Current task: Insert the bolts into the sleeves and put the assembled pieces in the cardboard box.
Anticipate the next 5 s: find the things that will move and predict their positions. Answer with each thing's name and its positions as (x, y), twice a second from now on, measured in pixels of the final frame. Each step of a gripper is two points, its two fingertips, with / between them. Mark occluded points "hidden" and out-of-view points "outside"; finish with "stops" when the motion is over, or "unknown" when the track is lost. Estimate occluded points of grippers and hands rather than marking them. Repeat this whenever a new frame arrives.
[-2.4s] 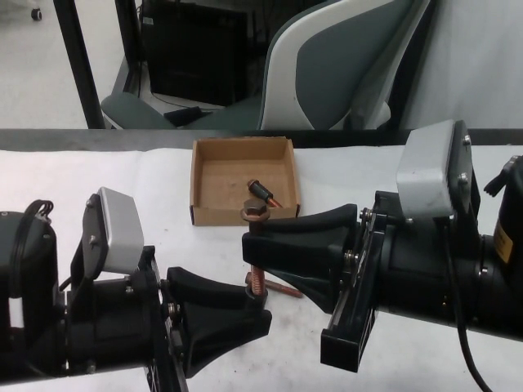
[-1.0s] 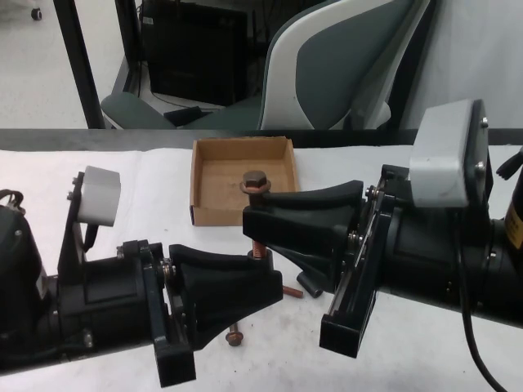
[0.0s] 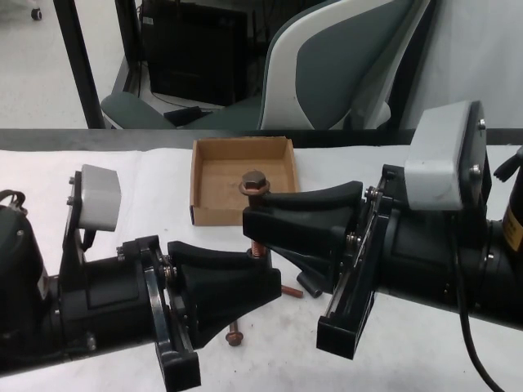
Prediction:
rusty bolt: (257, 215) (254, 265) (220, 203) (201, 167) (221, 158) (219, 169) (216, 180) (224, 185) (234, 189) (240, 192) (240, 192)
black sleeve: (259, 267) hidden (218, 192) hidden hidden hidden hidden hidden hidden (241, 187) (241, 187)
left gripper: (279, 284)/(270, 264) (273, 271)/(266, 250) (238, 201)/(230, 191) (214, 159)/(204, 153) (230, 152)/(217, 150) (227, 165)/(214, 164) (224, 178)/(211, 178) (227, 186)/(209, 188) (231, 192)/(209, 197) (232, 199)/(205, 205) (233, 218)/(203, 223)
right gripper: (244, 222)/(251, 204) (247, 246)/(270, 216) (351, 258)/(377, 238) (414, 277)/(441, 269) (448, 263)/(455, 243) (413, 249)/(418, 229) (379, 235)/(382, 214) (367, 231)/(368, 207) (361, 231)/(361, 203) (359, 236)/(358, 206) (361, 250)/(358, 220)

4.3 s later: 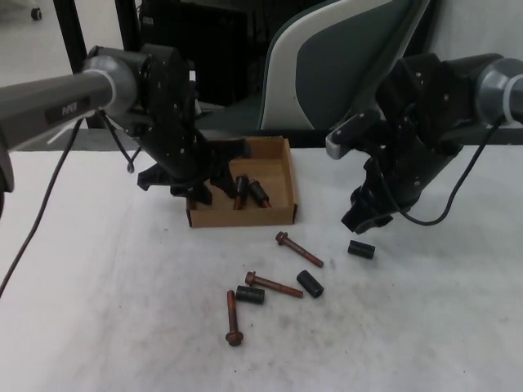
black sleeve: (361, 249) (361, 249) (361, 249) (361, 249) hidden hidden hidden hidden (462, 264) (471, 264) (469, 264)
left gripper: (234, 196)/(208, 203) (229, 203)/(200, 209) (247, 260)/(216, 261) (251, 281)/(220, 281) (248, 305)/(217, 301) (275, 288)/(244, 291) (329, 226)/(298, 243) (338, 189)/(316, 209) (326, 205)/(310, 223) (305, 227)/(292, 240) (307, 248)/(294, 262)
right gripper: (358, 230)/(356, 201) (361, 244)/(360, 214) (359, 259)/(350, 231) (360, 261)/(352, 234) (365, 258)/(360, 236) (369, 268)/(367, 252) (373, 229)/(371, 215) (421, 251)/(419, 237) (458, 284)/(456, 271) (465, 286)/(463, 272) (463, 286)/(461, 272)

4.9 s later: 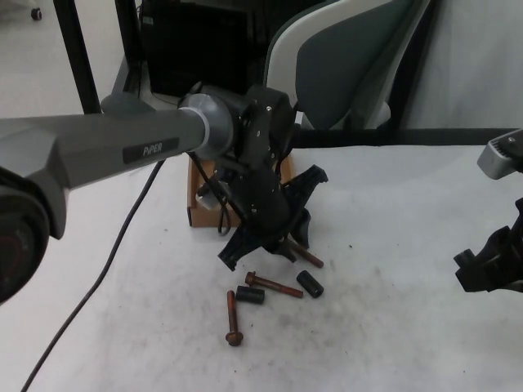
black sleeve: (470, 264) (467, 264) (464, 265) (473, 262) (479, 327) (466, 332) (433, 343) (380, 350) (305, 345) (279, 328) (276, 314)
rusty bolt: (298, 249) (298, 249) (298, 249) (294, 250) (290, 246) (288, 207) (279, 201) (268, 209) (256, 250) (256, 259) (259, 259)
left gripper: (306, 248)/(294, 261) (309, 248)/(294, 263) (310, 247)/(293, 263) (299, 248)/(292, 256) (295, 244)/(285, 248) (293, 205)/(282, 207) (286, 197)/(275, 198) (279, 211)/(274, 197) (267, 252)/(260, 232) (267, 265)/(260, 243) (270, 264)/(263, 243)
right gripper: (464, 286)/(462, 272) (461, 286)/(459, 272) (458, 286)/(456, 272) (464, 283)/(465, 269) (469, 352)/(471, 336) (458, 359)/(459, 341) (426, 371)/(427, 352) (372, 378)/(375, 359) (296, 373)/(299, 354) (269, 355)/(274, 336) (263, 333)/(269, 314)

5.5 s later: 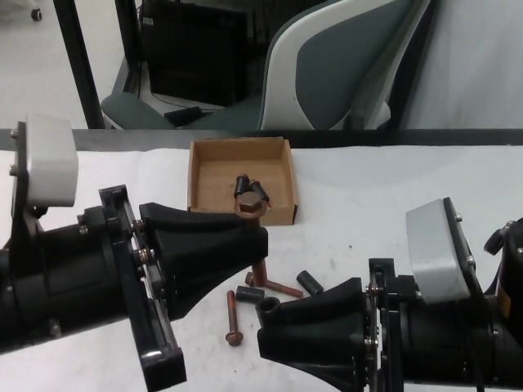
black sleeve: (270, 315) (268, 308) (268, 309) (266, 311) (264, 311) (264, 303) (262, 255) (303, 186) (337, 129) hidden hidden
rusty bolt: (255, 236) (259, 242) (260, 248) (259, 256) (257, 266) (259, 278) (262, 256) (305, 197) (337, 137) (290, 134) (276, 154)
rusty bolt: (233, 319) (233, 319) (233, 319) (233, 319) (233, 319) (233, 319) (233, 319) (233, 319) (233, 319) (233, 319) (216, 319)
left gripper: (266, 244)/(259, 224) (270, 246)/(261, 226) (270, 253)/(262, 233) (269, 264)/(262, 244) (269, 274)/(261, 253) (266, 293)/(256, 270) (245, 304)/(221, 279) (216, 303)/(187, 285) (228, 301)/(200, 294) (248, 267)/(217, 269) (222, 233)/(193, 242)
right gripper: (259, 345)/(264, 323) (257, 335)/(263, 315) (256, 334)/(262, 314) (254, 337)/(260, 317) (252, 339)/(258, 319) (250, 330)/(257, 309) (246, 276)/(253, 255) (288, 200)/(295, 185) (321, 140)/(331, 131) (278, 131)/(290, 127) (268, 151)/(280, 147)

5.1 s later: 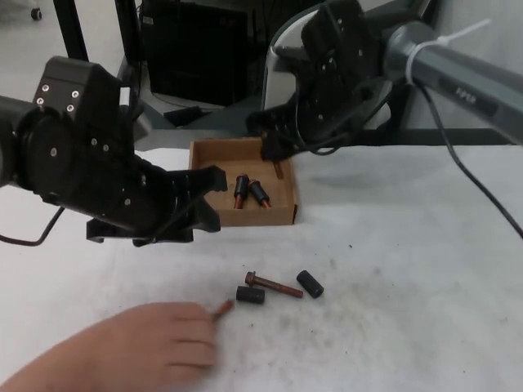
rusty bolt: (273, 158) (275, 184) (281, 192) stops
rusty bolt: (212, 319) (172, 298) (172, 298) (172, 298) (172, 298) (172, 298) (172, 298) (172, 298) (173, 298) (175, 300) (165, 307)
left gripper: (217, 226)/(188, 237) (214, 238)/(185, 250) (212, 253)/(188, 277) (193, 256)/(177, 285) (174, 260)/(165, 292) (164, 264)/(158, 295) (177, 263)/(172, 289) (171, 277)/(165, 304) (171, 290)/(165, 314) (171, 295)/(168, 309) (166, 302)/(158, 311)
right gripper: (266, 155)/(278, 151) (270, 181)/(276, 176) (288, 173)/(266, 171) (309, 134)/(288, 130) (338, 121)/(318, 116) (394, 202)/(371, 197) (421, 242)/(405, 225) (419, 238)/(403, 221) (414, 245)/(405, 226) (405, 267)/(411, 245) (377, 301)/(387, 277)

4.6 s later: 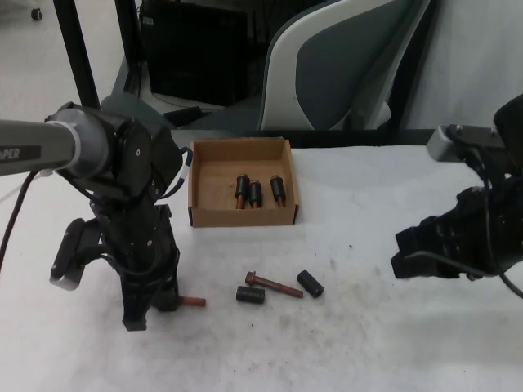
rusty bolt: (176, 300) (162, 309) (125, 272) (155, 279) (140, 261) (124, 242) (109, 223) (125, 214) (142, 204) (161, 174) (173, 152)
black sleeve: (310, 283) (310, 283) (310, 283) (310, 283) hidden hidden hidden hidden hidden hidden (318, 229)
rusty bolt: (273, 285) (273, 285) (273, 285) (273, 285) (273, 285) (273, 285) (273, 285) (268, 284) (263, 283) stops
left gripper: (172, 296)/(168, 308) (164, 303)/(155, 312) (132, 269)/(120, 272) (165, 283)/(150, 283) (151, 262)/(135, 261) (137, 242)/(120, 239) (123, 221)/(105, 217) (140, 211)/(121, 204) (157, 200)/(138, 191) (178, 169)/(159, 160) (191, 147)/(172, 139)
right gripper: (403, 272)/(413, 249) (371, 309)/(380, 284) (349, 283)/(354, 258) (324, 274)/(330, 250) (320, 285)/(326, 259) (315, 296)/(323, 268) (311, 307)/(319, 277) (307, 286)/(314, 263) (303, 265)/(310, 250) (303, 255)/(312, 243) (303, 252)/(315, 239)

